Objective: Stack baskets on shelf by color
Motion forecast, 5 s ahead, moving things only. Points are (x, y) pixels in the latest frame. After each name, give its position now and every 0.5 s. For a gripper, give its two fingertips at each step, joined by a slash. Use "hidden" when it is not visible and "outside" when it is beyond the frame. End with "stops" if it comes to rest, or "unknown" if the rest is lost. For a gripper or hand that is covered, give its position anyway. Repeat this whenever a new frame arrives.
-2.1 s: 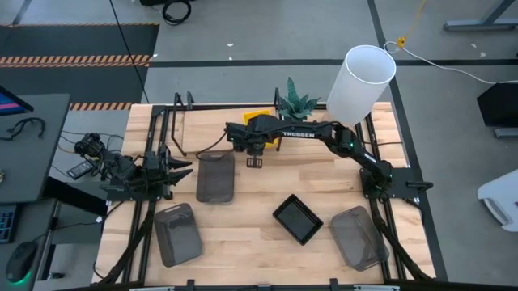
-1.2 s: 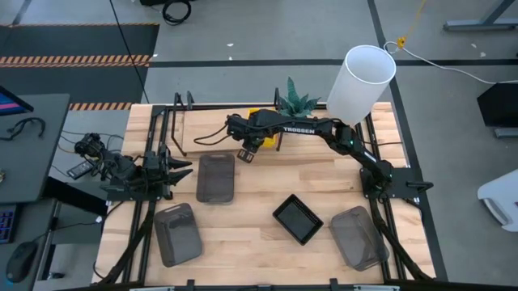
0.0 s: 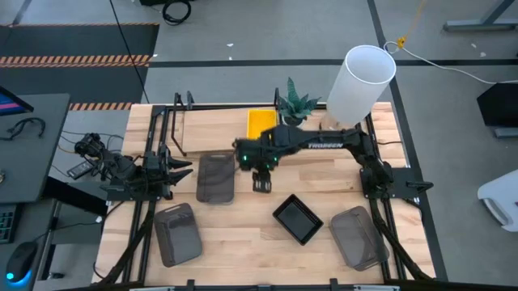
black tray: (298, 219) (298, 219) (298, 219) (298, 219) (297, 217) (293, 214) (276, 204) (249, 174) (231, 126) (218, 110) (221, 107)
robot's right gripper: (256, 178)/(257, 168) (274, 220)/(273, 209) (297, 241)/(294, 230) (315, 242)/(311, 232) (315, 236)/(310, 229) (308, 232)/(308, 232) (292, 224)/(291, 224) (256, 197)/(255, 197) (233, 149)/(233, 148) (220, 132)/(220, 131) (221, 127)/(221, 126)

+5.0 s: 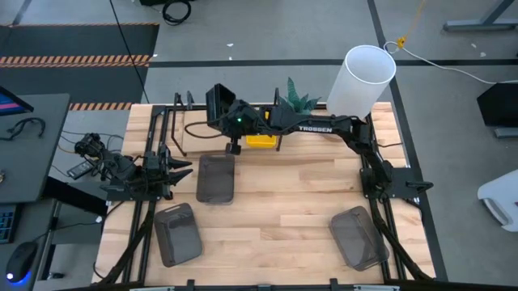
black tray: (221, 107) (230, 117) (232, 122) (232, 125) (230, 127) stops
robot's left gripper: (192, 164)/(192, 170) (192, 164)/(192, 170) (192, 164)/(192, 170) (192, 164)/(192, 170) (192, 164)/(192, 170) (192, 164)/(192, 170) (192, 164)/(192, 170) (192, 164)/(192, 170) (191, 164)/(191, 170) (192, 173)/(191, 178) (201, 204)/(200, 211)
robot's right gripper: (221, 127)/(221, 126) (230, 138)/(230, 138) (231, 140)/(232, 139) (231, 142)/(231, 138) (230, 144)/(231, 138) (230, 141)/(231, 135) (246, 135)/(247, 129) (265, 164)/(266, 158) (273, 171)/(273, 164) (280, 175)/(280, 169) (283, 185)/(283, 178)

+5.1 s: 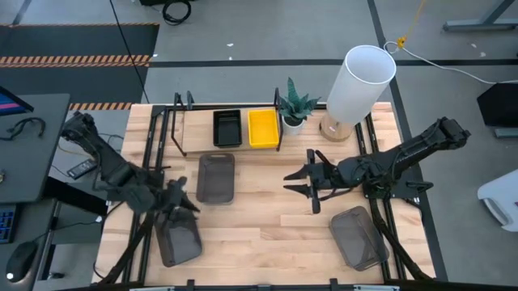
translucent gray basket: (178, 234) (178, 234) (178, 234) (178, 234) (178, 234) (178, 234) (178, 241) (184, 238) (199, 207) (210, 176) (210, 173)
robot's left gripper: (200, 213)/(197, 220) (190, 234)/(188, 241) (179, 221)/(180, 229) (172, 205)/(175, 218) (172, 202)/(174, 210) (173, 210)/(175, 218) (173, 217)/(173, 217) (182, 216)/(182, 216) (199, 176)/(199, 176) (209, 153)/(209, 153) (214, 151)/(214, 151)

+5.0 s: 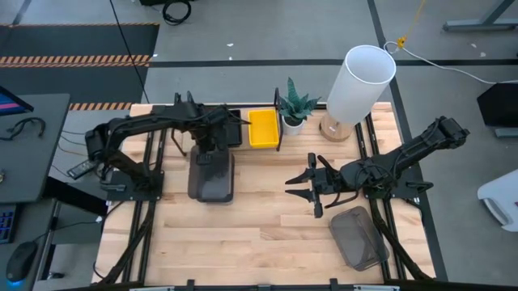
translucent gray basket: (215, 178) (213, 187) stops
translucent gray basket: (210, 173) (211, 185) stops
translucent gray basket: (359, 238) (359, 238) (359, 238) (359, 238) (359, 238) (359, 238) (350, 235) (315, 230) (312, 224) stops
robot's left gripper: (214, 151)/(214, 151) (216, 164)/(216, 165) (214, 162)/(212, 171) (210, 176)/(208, 184) (205, 184)/(204, 192) stops
robot's right gripper: (285, 190)/(284, 183) (286, 194)/(285, 186) (293, 190)/(294, 184) (330, 208)/(331, 203) (341, 214)/(341, 207) (340, 215)/(339, 209) (330, 215)/(330, 214) (320, 201)/(322, 200) (318, 198)/(322, 193) (298, 216)/(296, 208) (292, 216)/(289, 209)

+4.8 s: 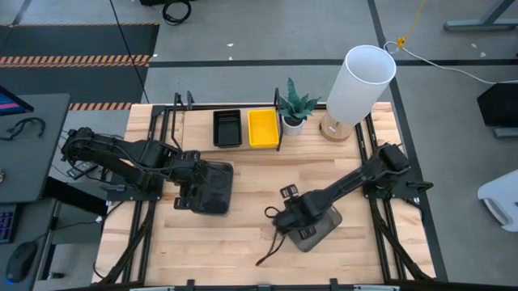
translucent gray basket: (312, 224) (306, 220) (295, 210) (295, 210) (295, 210) (292, 215) (277, 217) (277, 214) (276, 204) stops
robot's left gripper: (202, 183)/(201, 191) (201, 184)/(200, 192) (199, 188)/(198, 196) (199, 188)/(198, 196) (199, 190)/(197, 198) (198, 191)/(197, 199) (198, 191)/(197, 199) (199, 191)/(198, 199) (211, 193)/(209, 203) (226, 198)/(226, 209) (245, 199)/(247, 208)
robot's right gripper: (293, 214)/(290, 207) (291, 204)/(291, 203) (290, 192)/(293, 188) (280, 195)/(280, 188) (269, 203)/(265, 197) (270, 201)/(268, 197) (272, 192)/(272, 192) (275, 188)/(275, 187) (277, 183)/(278, 181) (283, 180)/(283, 179) (289, 171)/(289, 169)

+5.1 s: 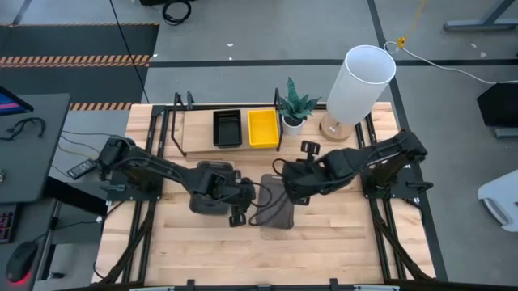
translucent gray basket: (276, 201) (276, 201) (276, 201) (274, 200) (269, 196) (256, 189) (230, 182) (213, 184) (211, 188) stops
robot's left gripper: (247, 199)/(248, 208) (261, 205)/(260, 215) (277, 222)/(276, 235) (278, 223)/(276, 234) (269, 225)/(269, 226) (253, 218)/(253, 218) (227, 212)/(227, 212) (210, 210)/(210, 210) (207, 211)/(206, 217) (213, 213)/(212, 227) (213, 217)/(213, 221)
robot's right gripper: (290, 171)/(291, 169) (298, 174)/(298, 172) (293, 174)/(294, 172) (295, 180)/(296, 178) stops

